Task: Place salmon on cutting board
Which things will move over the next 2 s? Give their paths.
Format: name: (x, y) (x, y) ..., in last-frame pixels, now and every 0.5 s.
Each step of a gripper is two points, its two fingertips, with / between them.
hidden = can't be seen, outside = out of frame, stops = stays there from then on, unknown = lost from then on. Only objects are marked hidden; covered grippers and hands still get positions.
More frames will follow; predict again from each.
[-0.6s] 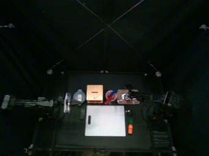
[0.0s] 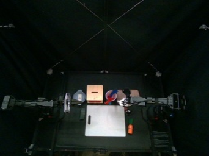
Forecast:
salmon piece: (125, 106) (121, 115) (108, 122) (102, 123) (100, 120)
robot's right gripper: (122, 105)/(127, 104) (118, 114)/(123, 113) (106, 121)/(110, 121) (99, 120)/(104, 120) (97, 119)/(104, 118)

